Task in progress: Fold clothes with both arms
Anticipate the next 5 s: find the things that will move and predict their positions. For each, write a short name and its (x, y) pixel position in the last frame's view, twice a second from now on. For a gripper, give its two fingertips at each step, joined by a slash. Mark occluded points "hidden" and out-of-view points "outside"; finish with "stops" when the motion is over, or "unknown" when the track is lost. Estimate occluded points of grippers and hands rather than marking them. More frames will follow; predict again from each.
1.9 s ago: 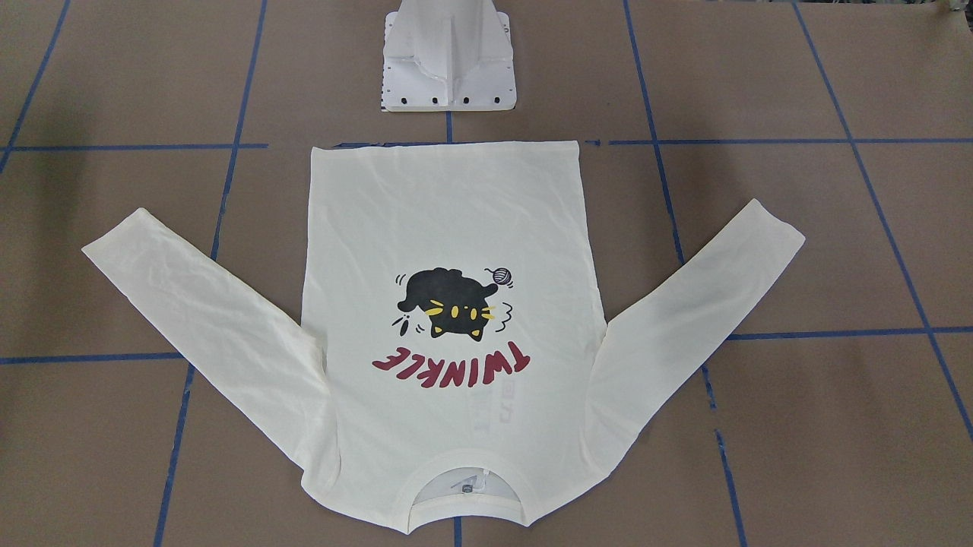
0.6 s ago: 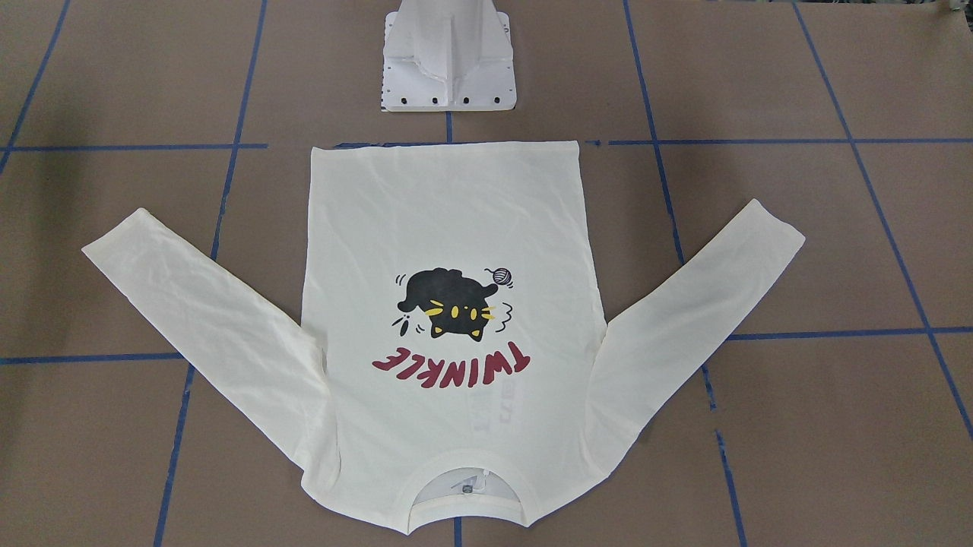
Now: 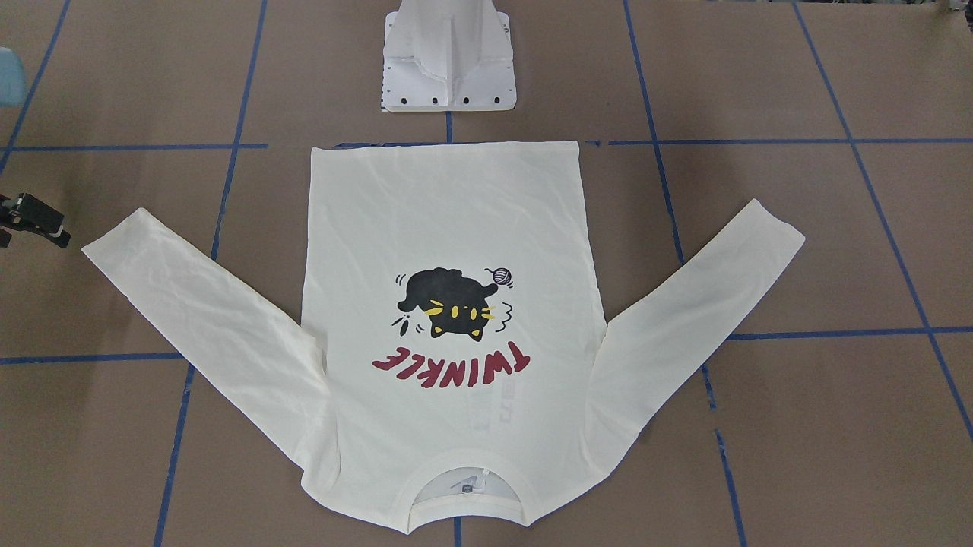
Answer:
cream long-sleeve cat-print shirt: (452, 334) (452, 334) (452, 334) (452, 334) (455, 335) (469, 338) (484, 342) stops
robot's left gripper: outside outside outside outside outside outside outside outside/(935, 184) (843, 233)/(795, 224) (820, 244)/(779, 247) (819, 242)/(789, 245)
robot's right gripper: (65, 243)/(10, 243) (111, 258)/(70, 253) (111, 256)/(79, 252) (101, 251)/(100, 251) (173, 255)/(172, 255) (369, 299)/(368, 299) (539, 323)/(538, 323) (591, 319)/(576, 318) (634, 294)/(578, 291) (552, 269)/(496, 265) (489, 267)/(436, 263)

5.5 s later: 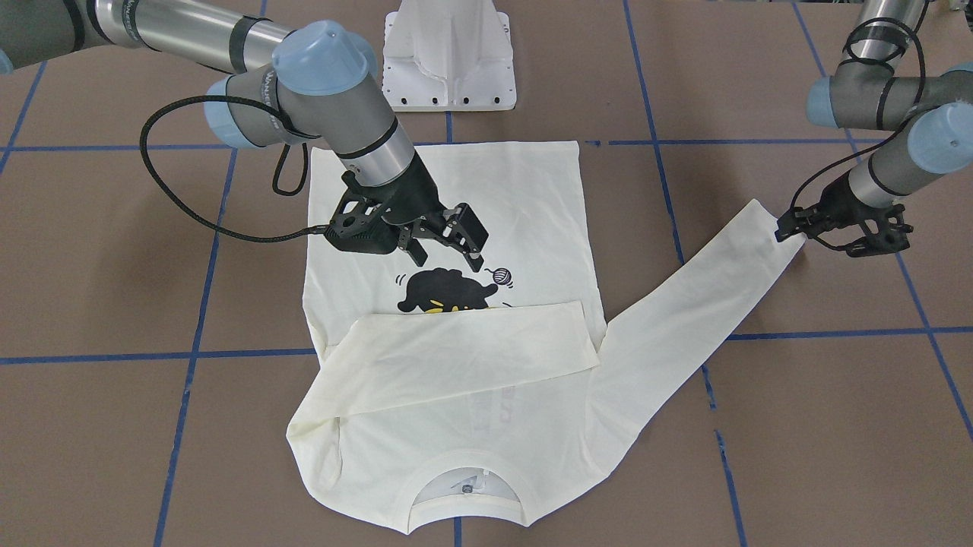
cream long-sleeve cat-print shirt: (485, 340) (485, 340) (477, 341) (469, 342) (462, 342) stops
robot's left gripper: (806, 236)/(777, 239) (797, 237)/(781, 239) (759, 221)/(757, 221) (641, 231)/(640, 231) (476, 284)/(475, 284) (363, 315)/(361, 315) (333, 316)/(315, 315) (398, 251)/(358, 244) (472, 196)/(433, 189) (495, 199)/(457, 194) (495, 199)/(457, 195)
robot's right gripper: (477, 268)/(426, 264) (477, 268)/(425, 263) (468, 264)/(417, 260) (376, 258)/(328, 255) (267, 263)/(220, 259) (216, 265)/(167, 261) (208, 265)/(160, 261) (235, 251)/(188, 245) (324, 200)/(282, 193) (352, 167)/(316, 156) (341, 162)/(308, 149)

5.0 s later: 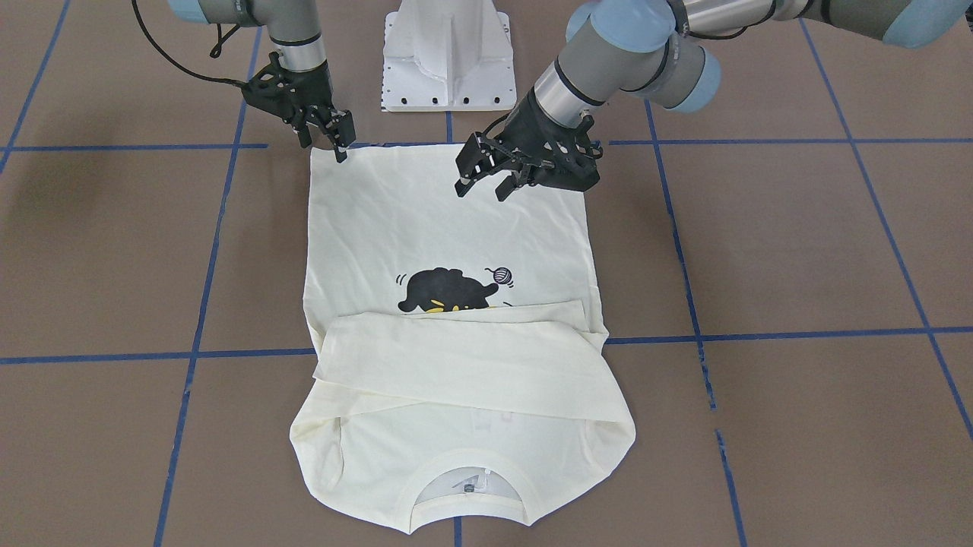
cream long-sleeve cat-print shirt: (456, 340) (455, 338) (454, 336) (453, 333) (451, 330) (450, 328) (450, 328) (450, 328) (450, 328) (450, 328) (450, 310)
robot's left gripper: (495, 199)/(458, 194) (492, 200)/(455, 195) (492, 198)/(455, 193) (505, 166)/(470, 165) (557, 141)/(524, 147) (581, 142)/(550, 150) (585, 140)/(556, 148) (582, 140)/(559, 146) (581, 142)/(563, 147) (572, 143)/(571, 144) (563, 114)/(563, 114)
robot's right gripper: (341, 163)/(309, 149) (331, 160)/(310, 151) (317, 154)/(316, 154) (315, 139)/(314, 138) (319, 134)/(317, 134) (320, 133)/(318, 133) (320, 133)/(319, 132) (320, 133)/(319, 133) (319, 133)/(318, 133) (318, 134)/(317, 133) (316, 126)/(315, 126)

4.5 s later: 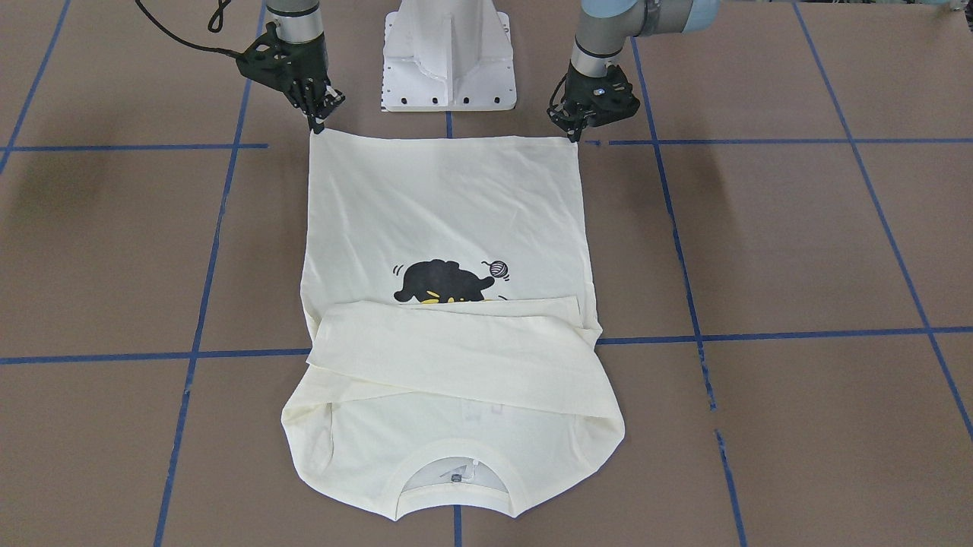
cream long-sleeve cat-print shirt: (450, 328) (450, 308) (450, 297) (451, 307) (454, 331) (457, 356) (457, 363) stops
robot's left gripper: (571, 142)/(571, 142) (563, 110)/(563, 110) (561, 83)/(561, 83) (563, 169)/(562, 169) (611, 301)/(610, 301) (632, 374)/(631, 374) (634, 401)/(634, 401) (634, 405)/(623, 408) (627, 395)/(613, 398) (618, 377)/(604, 379) (620, 374)/(606, 376)
robot's right gripper: (318, 134)/(317, 133) (315, 124)/(314, 123) (314, 112)/(313, 111) (299, 194)/(298, 194) (280, 313)/(279, 312) (284, 391)/(282, 390) (289, 415)/(288, 415) (301, 415)/(293, 412) (320, 335)/(288, 320) (322, 291)/(292, 275) (324, 286)/(295, 270)

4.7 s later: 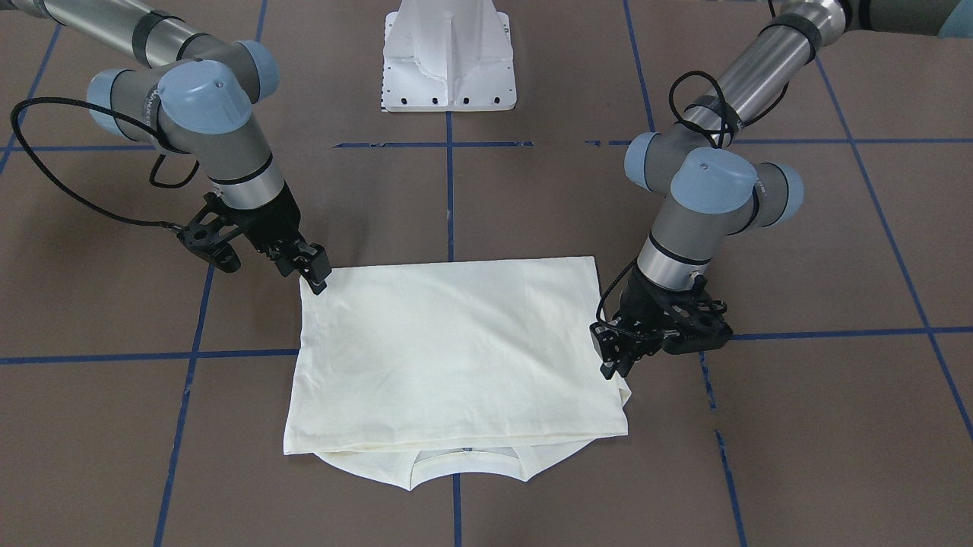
robot's left gripper: (619, 375)/(605, 377) (621, 374)/(606, 376) (612, 368)/(596, 370) (606, 363)/(590, 364) (608, 363)/(592, 364) (612, 361)/(596, 362) stops
robot's right gripper: (320, 291)/(291, 275) (331, 281)/(302, 265) (323, 279)/(296, 262) (317, 284)/(293, 265) (316, 282)/(301, 269) (310, 277)/(310, 277) (307, 278)/(307, 278) (306, 289)/(295, 278) (315, 286)/(297, 270) (308, 279)/(307, 278) (307, 276)/(307, 276)

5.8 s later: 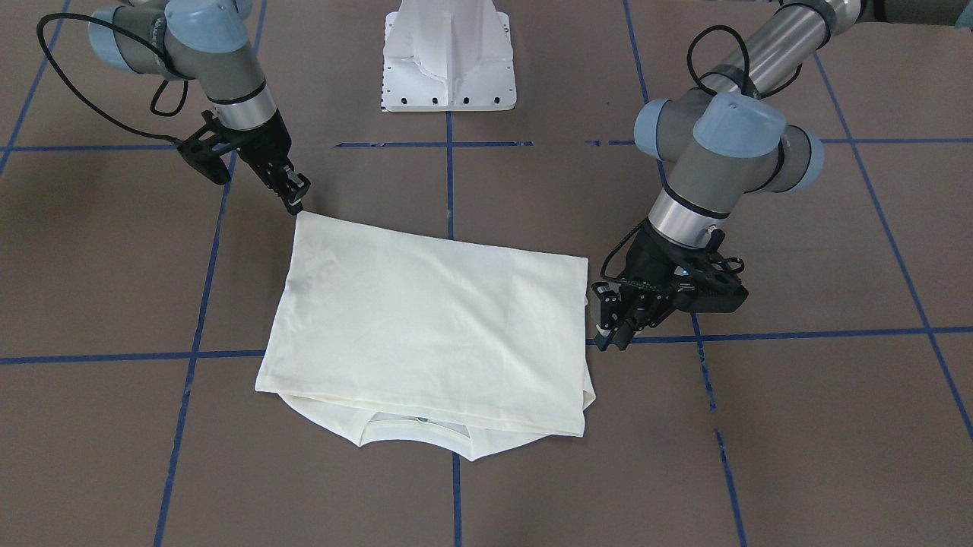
cream long-sleeve cat-print shirt: (432, 336) (410, 296) (388, 256) (371, 226) (371, 226) (371, 226) (371, 226) (375, 227) (380, 229) (414, 266) (455, 311)
robot's left gripper: (616, 348)/(598, 348) (590, 294)/(573, 294) (559, 235)/(539, 237) (530, 206)/(509, 212) (533, 208)/(513, 215) (532, 214)/(514, 220) (532, 218)/(514, 224) (532, 224)/(518, 228) (536, 235)/(535, 235) (565, 288)/(565, 288) (567, 425)/(565, 425)
robot's right gripper: (297, 213)/(297, 213) (313, 112)/(313, 112) (331, 69)/(313, 63) (316, 115)/(281, 99) (304, 140)/(269, 124) (298, 154)/(264, 137) (298, 155)/(264, 138) (299, 155)/(264, 138) (300, 156)/(266, 138) (313, 154)/(278, 138) (340, 168)/(306, 154)

